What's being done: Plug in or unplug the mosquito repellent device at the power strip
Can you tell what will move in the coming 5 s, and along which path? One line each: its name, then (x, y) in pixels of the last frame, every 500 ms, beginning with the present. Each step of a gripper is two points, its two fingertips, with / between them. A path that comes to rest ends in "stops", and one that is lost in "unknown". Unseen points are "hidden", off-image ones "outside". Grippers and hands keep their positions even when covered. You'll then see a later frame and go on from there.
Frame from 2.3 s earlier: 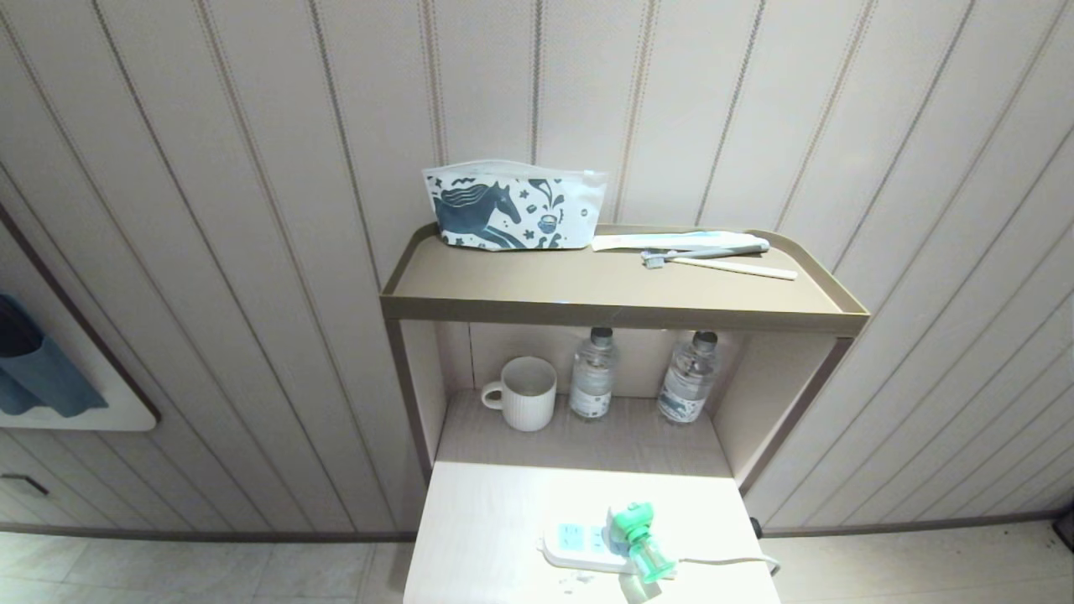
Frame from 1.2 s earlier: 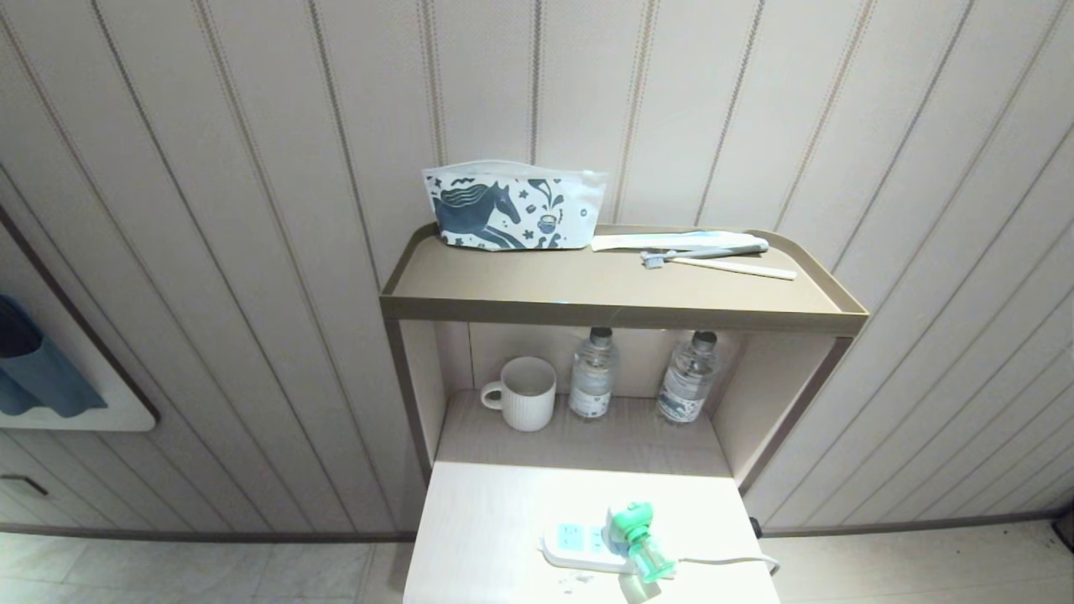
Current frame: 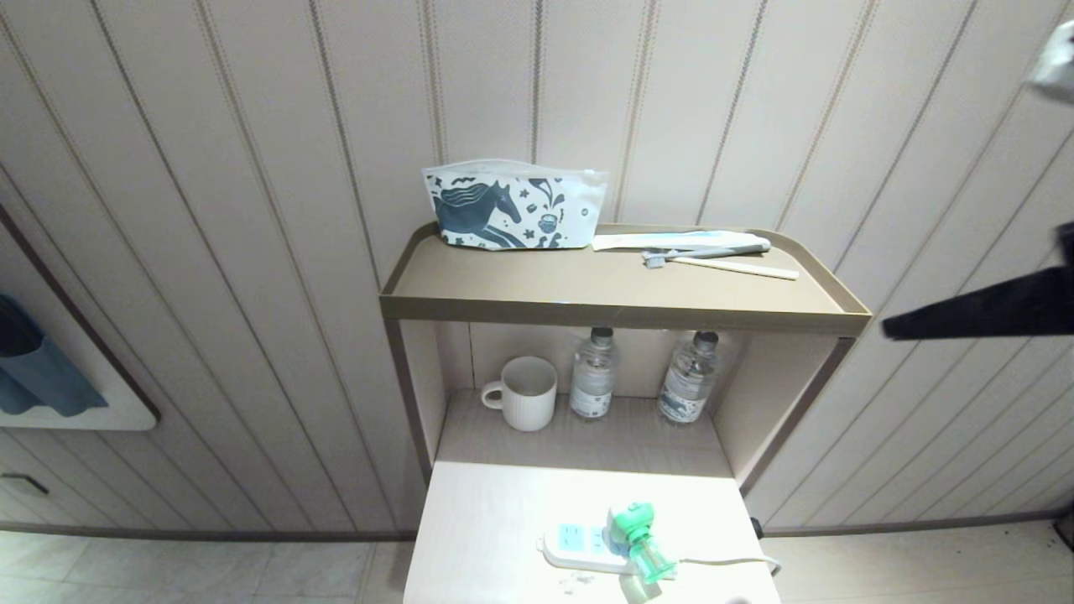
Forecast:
robot's right gripper: (880, 328)/(882, 328) (767, 452)/(770, 450) (687, 483)/(714, 463) (632, 516)/(688, 478) (637, 536)/(698, 489) (623, 556)/(681, 502) (617, 548)/(668, 489) (607, 552)/(664, 501) (594, 548)/(655, 506) stops

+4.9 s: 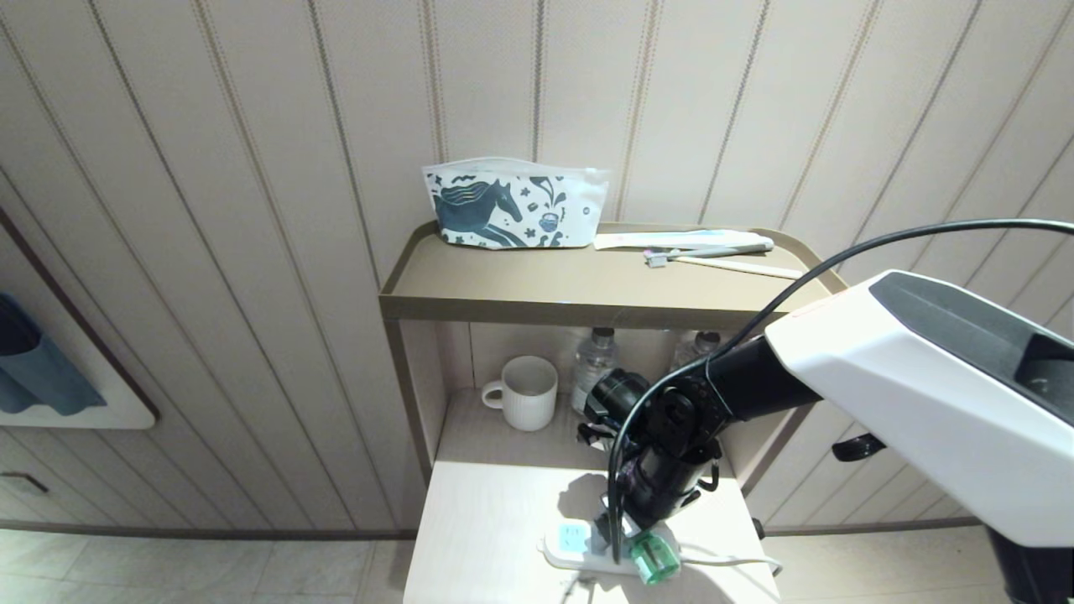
robot's left gripper: outside outside outside outside outside (149, 504)/(151, 505) (392, 527)/(394, 529) (516, 562)/(518, 564) (579, 597)/(581, 599) (598, 562)/(600, 563) (545, 518)/(547, 519)
robot's right gripper: (601, 551)/(662, 510) (600, 552)/(661, 511) (615, 545)/(651, 520) (618, 548)/(650, 525) (617, 542)/(649, 519) (615, 540)/(647, 517) stops

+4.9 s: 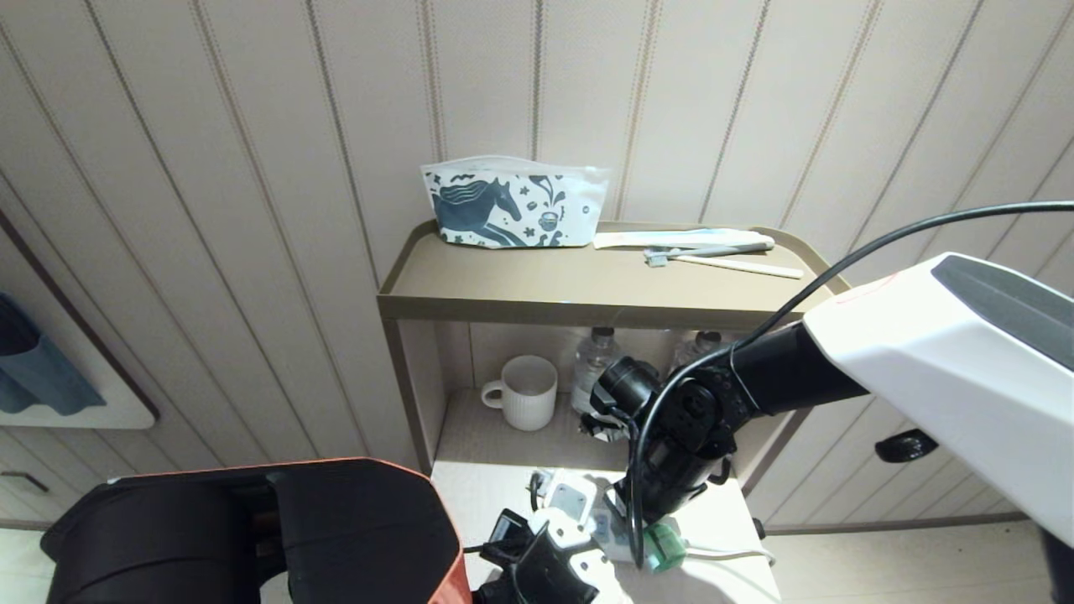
robot's left gripper: (554, 522)/(556, 523) (529, 507)/(531, 507) (558, 516)/(559, 517) (568, 524)/(570, 524) (577, 539)/(578, 540) (575, 547)/(576, 548) (573, 544)/(575, 545) (566, 539)/(568, 539) stops

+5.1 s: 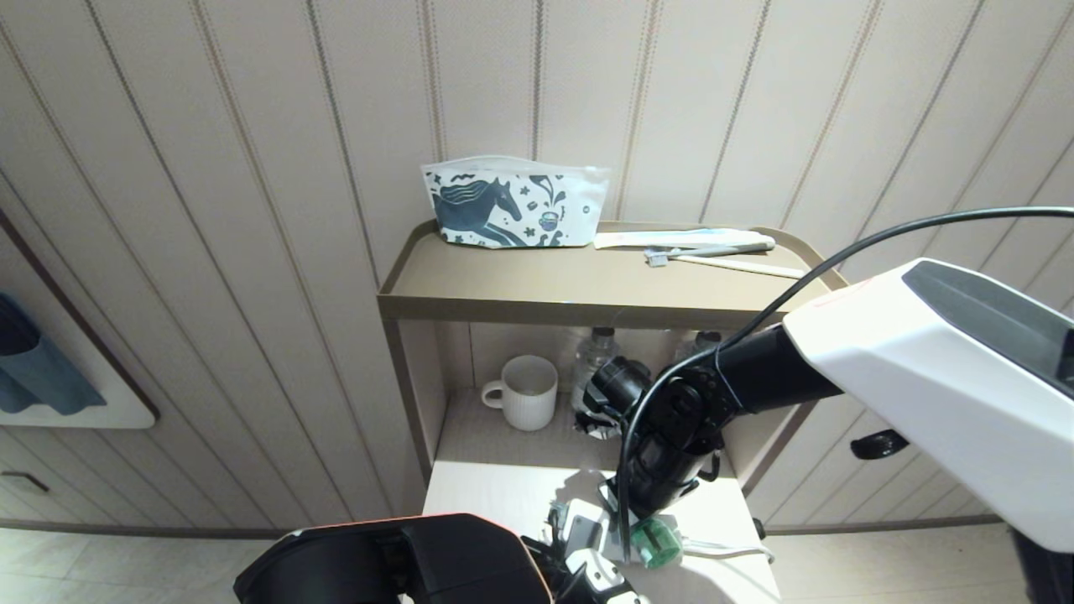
green mosquito repellent device: (646, 528) (644, 528) (639, 530) (638, 530) (639, 530) (639, 526) (639, 522) (638, 513) (631, 510) stops
white power strip: (606, 534) (605, 532) (602, 535) (601, 535) (601, 535) (601, 532) (601, 528) (599, 522) (594, 518) stops
robot's left gripper: (565, 538)/(566, 539) (566, 537)/(568, 537) (582, 522)/(583, 522) (573, 524)/(575, 524) (563, 522)/(565, 523) (561, 526)/(563, 526) (562, 526)/(564, 527) (562, 526)/(564, 526) (566, 529)/(568, 529) (560, 512)/(562, 512) (555, 502)/(557, 503)
robot's right gripper: (610, 529)/(642, 508) (606, 528)/(638, 507) (601, 531)/(633, 510) (603, 532)/(635, 511) (604, 532)/(636, 511) (603, 529)/(635, 508) (596, 518)/(630, 498) (587, 513)/(621, 492) (576, 516)/(608, 493) (586, 520)/(618, 497) (589, 504)/(622, 484)

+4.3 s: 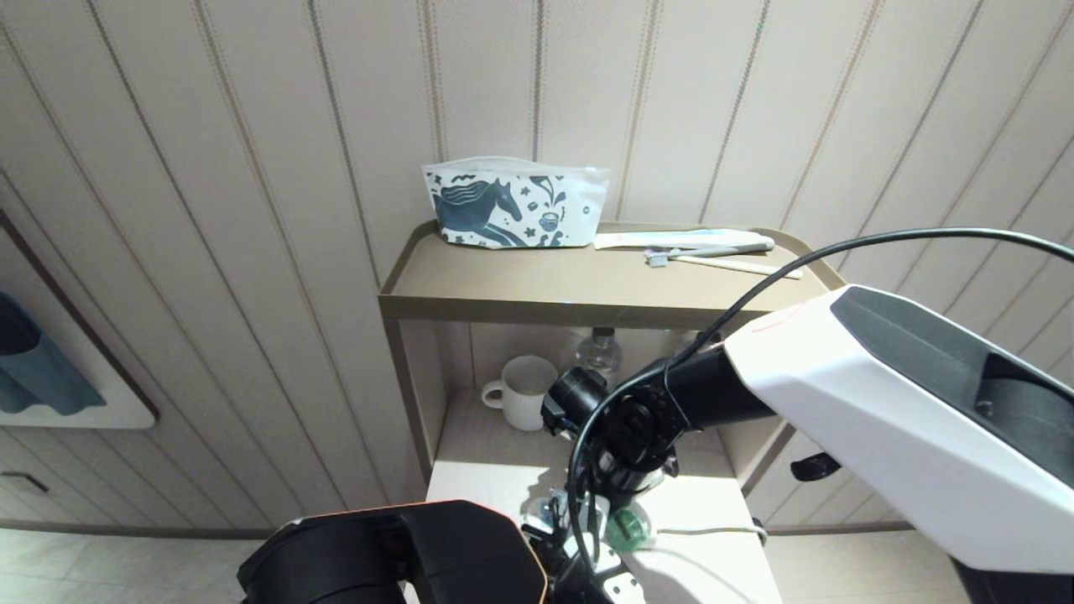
robot's left gripper: (564, 520)/(566, 521) (551, 503)/(553, 503) (579, 521)/(581, 522) (573, 539)/(575, 540) (550, 516)/(552, 517) stops
robot's right gripper: (584, 520)/(616, 497) (590, 508)/(622, 487) (586, 502)/(619, 482) (588, 498)/(621, 479) (589, 500)/(622, 481) (590, 503)/(623, 484) (594, 510)/(627, 490) (589, 504)/(621, 483) (594, 500)/(627, 478) (597, 503)/(630, 481) (603, 507)/(636, 485)

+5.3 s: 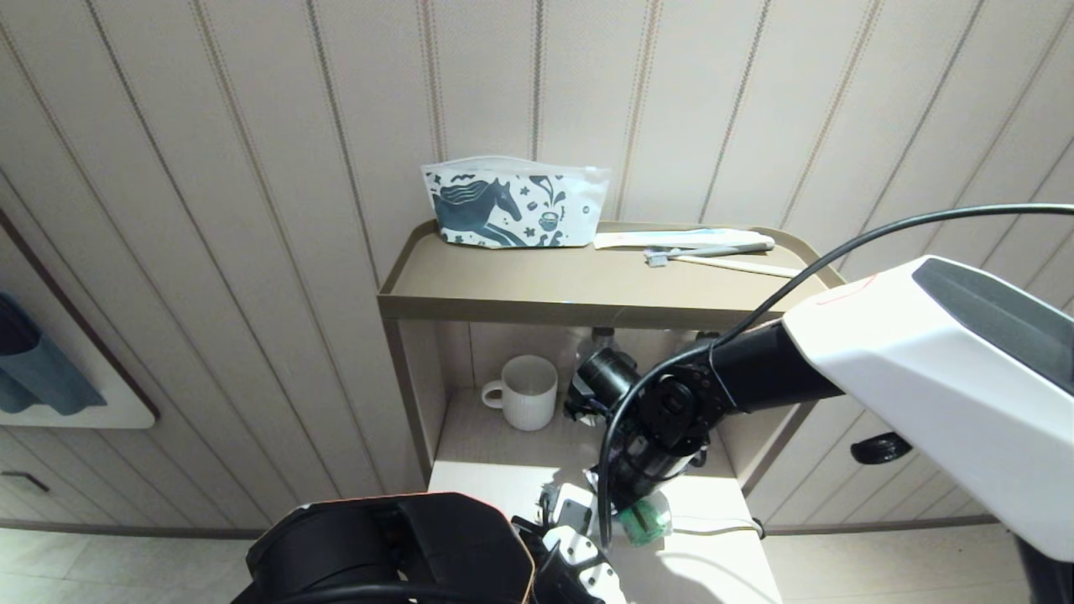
robot's left gripper: (548, 515)/(549, 516) (542, 515)/(544, 515) (549, 503)/(550, 504) (565, 509)/(567, 509) (560, 544)/(562, 544) (555, 524)/(556, 524) stops

